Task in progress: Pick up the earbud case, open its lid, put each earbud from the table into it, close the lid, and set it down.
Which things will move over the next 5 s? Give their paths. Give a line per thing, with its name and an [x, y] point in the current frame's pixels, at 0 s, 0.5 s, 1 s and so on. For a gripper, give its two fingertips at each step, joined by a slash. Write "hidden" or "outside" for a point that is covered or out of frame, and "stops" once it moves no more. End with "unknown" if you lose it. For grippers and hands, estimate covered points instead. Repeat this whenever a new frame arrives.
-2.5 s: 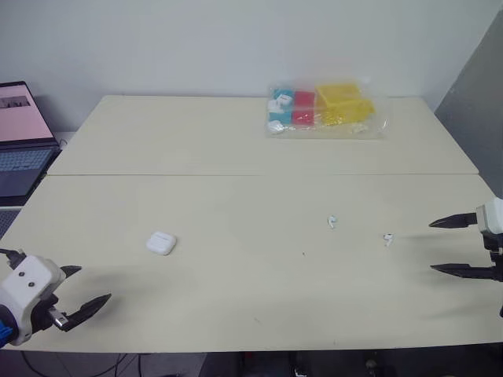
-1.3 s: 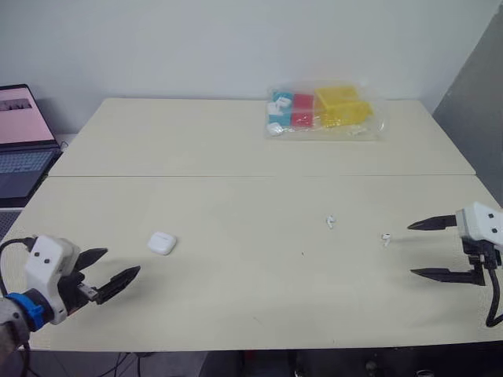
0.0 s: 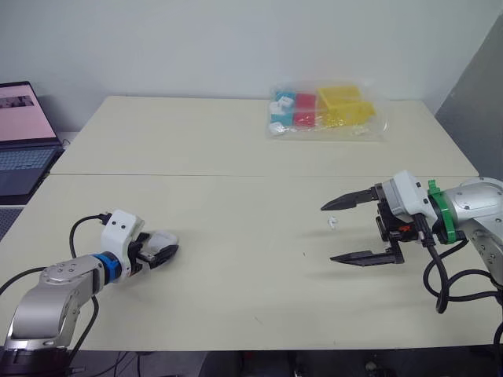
white earbud case: [161, 243] [159, 243] [199, 241] [275, 229] [297, 222] [301, 224] [300, 222] [301, 221] [314, 225] [324, 228] [319, 225]
left gripper: [151, 235]/[178, 246] [150, 235]/[175, 246] [193, 231]/[212, 249] [275, 214]/[283, 243] [301, 206]/[304, 239] [305, 206]/[305, 241] [304, 205]/[304, 240] [301, 204]/[302, 240] [295, 206]/[299, 244] [293, 208]/[301, 247] [305, 205]/[315, 243]
right gripper: [321, 209]/[330, 258] [320, 209]/[330, 258] [326, 208]/[333, 256] [340, 210]/[338, 250] [331, 219]/[321, 241] [301, 223]/[292, 232] [300, 223]/[290, 231] [301, 223]/[292, 231] [314, 223]/[309, 236] [323, 222]/[322, 239] [318, 219]/[318, 235]

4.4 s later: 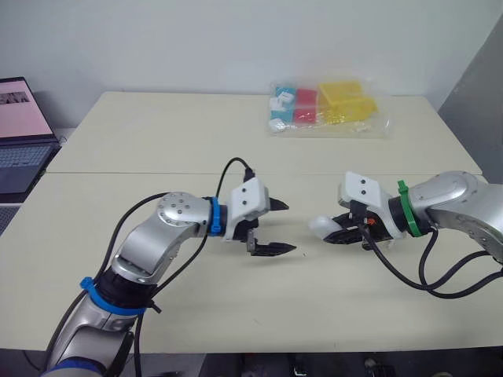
white earbud case: [325, 229] [320, 226] [317, 224] [316, 225] [315, 225] [302, 227] [300, 215] [304, 212] [303, 214] [302, 216] [301, 218]
left gripper: [289, 208]/[297, 247] [305, 206]/[314, 244] [307, 204]/[319, 239] [307, 207]/[317, 238] [305, 213]/[313, 233] [296, 220]/[304, 235] [298, 211]/[303, 224] [301, 207]/[306, 220] [300, 209]/[305, 223] [299, 211]/[304, 225] [297, 218]/[302, 231]
right gripper: [324, 222]/[323, 240] [318, 219]/[318, 235] [316, 217]/[316, 232] [315, 218]/[315, 235] [312, 215]/[315, 237] [326, 201]/[328, 241] [329, 174]/[330, 221] [305, 178]/[306, 223] [304, 178]/[305, 222] [303, 178]/[304, 222] [303, 173]/[301, 216]

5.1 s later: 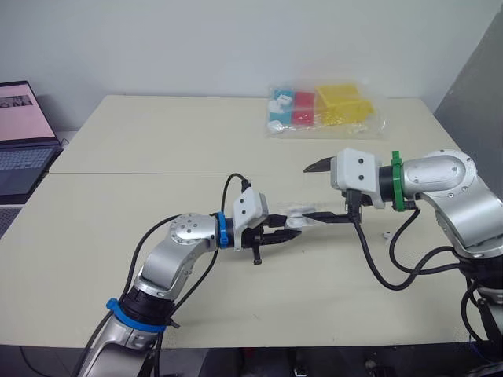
white earbud case: [300, 218] [301, 220] [298, 207] [297, 207] [296, 211] [296, 212] [293, 215] [291, 219] [291, 223] [294, 224] [300, 225]
white earbud: [387, 240] [387, 240] [387, 240] [387, 240] [387, 240] hidden hidden [388, 254] [393, 253] stops
left gripper: [296, 219]/[302, 232] [296, 221]/[302, 233] [294, 207]/[300, 219] [294, 208]/[301, 221] [292, 211]/[299, 224] [292, 212]/[299, 225] [289, 216]/[296, 229] [288, 220]/[295, 232] [287, 223]/[294, 236] [290, 225]/[297, 238] [296, 226]/[303, 239]
right gripper: [303, 171]/[301, 214] [321, 165]/[318, 208] [406, 190]/[386, 218] [399, 207]/[372, 222] [397, 226]/[369, 233] [389, 233]/[380, 234] [383, 243]/[380, 249] [379, 250]/[381, 261] [383, 243]/[388, 261] [392, 230]/[396, 255] [390, 238]/[389, 262]

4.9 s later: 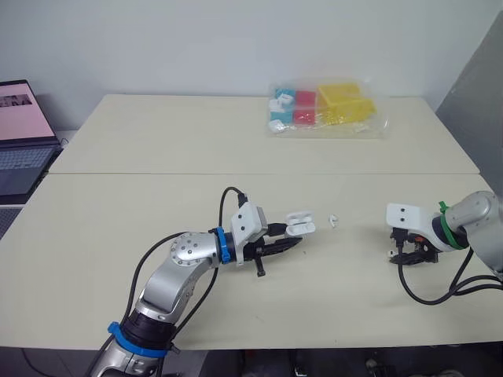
white earbud case: [299, 225] [303, 225] [300, 225] [299, 214] [298, 205] [297, 201] [297, 201] [297, 201] [292, 204] [288, 208] [287, 210]
white earbud: [394, 254] [394, 254] [390, 249] [348, 177] [317, 185] [304, 191] [305, 194] [304, 198] [300, 204] [296, 208] [294, 210]
left gripper: [296, 226]/[303, 239] [298, 226]/[305, 239] [296, 227]/[303, 240] [295, 214]/[303, 226] [294, 205]/[301, 217] [293, 201]/[301, 213] [294, 202]/[301, 213] [293, 201]/[301, 213] [289, 204]/[297, 216] [285, 208]/[293, 220] [284, 211]/[292, 223]
right gripper: [390, 237]/[389, 262] [391, 239]/[389, 262] [387, 244]/[386, 254] [343, 171]/[340, 182] [315, 178]/[309, 188] [303, 183]/[297, 193] [305, 187]/[298, 197] [309, 187]/[294, 209] [341, 183]/[319, 208] [358, 182]/[333, 200] [348, 198]/[321, 209]

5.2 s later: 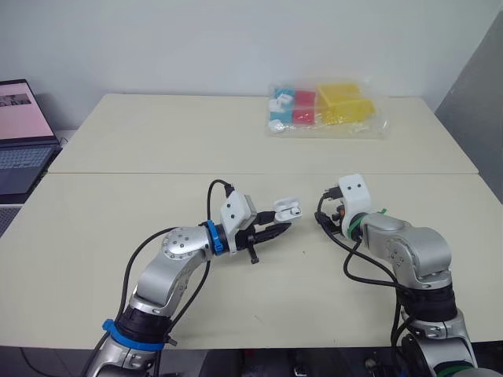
white earbud case: [287, 211] [286, 212] [285, 212] [283, 213] [283, 217] [282, 220] [285, 219] [293, 221] [297, 223] stops
white earbud: [294, 211] [293, 212] [292, 213] [290, 213] [290, 218] [290, 221] [292, 220] [300, 222] stops
white earbud: hidden hidden hidden [339, 229] [379, 260] [383, 262] [385, 262] [385, 262] [384, 261] [380, 257] [379, 234]
left gripper: [284, 212]/[292, 224] [283, 213]/[291, 225] [281, 214]/[289, 225] [280, 214]/[288, 225] [278, 218]/[286, 231] [279, 221]/[286, 232] [281, 220]/[289, 232] [289, 221]/[297, 233] stops
right gripper: [343, 207]/[315, 215] [336, 215]/[320, 221] [332, 221]/[325, 226] [333, 224]/[332, 232] [369, 256]/[373, 267] [369, 246]/[377, 269] [381, 231]/[390, 262] [381, 242]/[387, 269] [381, 249]/[383, 271] [377, 252]/[378, 262] [374, 229]/[375, 240]

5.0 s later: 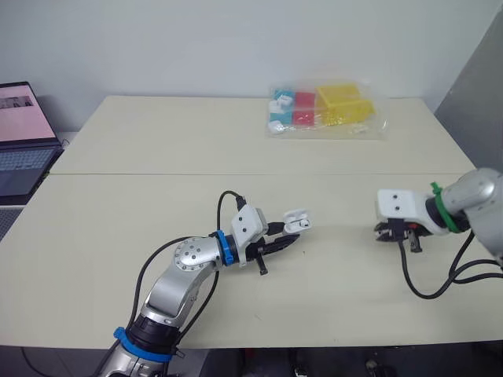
white earbud case: [297, 222] [296, 208] [297, 200] [296, 197] [296, 196] [296, 196] [297, 199] [300, 207] [301, 213] [299, 212] [296, 214]
white earbud: [303, 223] [303, 209] [303, 201] hidden hidden [303, 196] [304, 199] [308, 207] [310, 214] hidden hidden
white earbud: [379, 234] [330, 199] [296, 180] [289, 191] [289, 194] [291, 197] [292, 201] [295, 209] [297, 217] hidden hidden
left gripper: [292, 223]/[300, 235] [293, 208]/[301, 220] [294, 200]/[301, 211] [292, 197]/[300, 209] [292, 197]/[300, 209] [292, 196]/[300, 207] [294, 199]/[301, 211] [296, 207]/[304, 220] [297, 212]/[305, 226] [295, 208]/[303, 220] [292, 209]/[299, 221]
right gripper: [374, 229]/[375, 240] [326, 193]/[324, 204] [295, 173]/[289, 183] [289, 184]/[283, 194] [290, 186]/[282, 198] [293, 186]/[275, 212] [314, 161]/[301, 184] [309, 158]/[307, 168] [301, 196]/[302, 200] [306, 210]/[306, 214] [315, 216]/[316, 220]

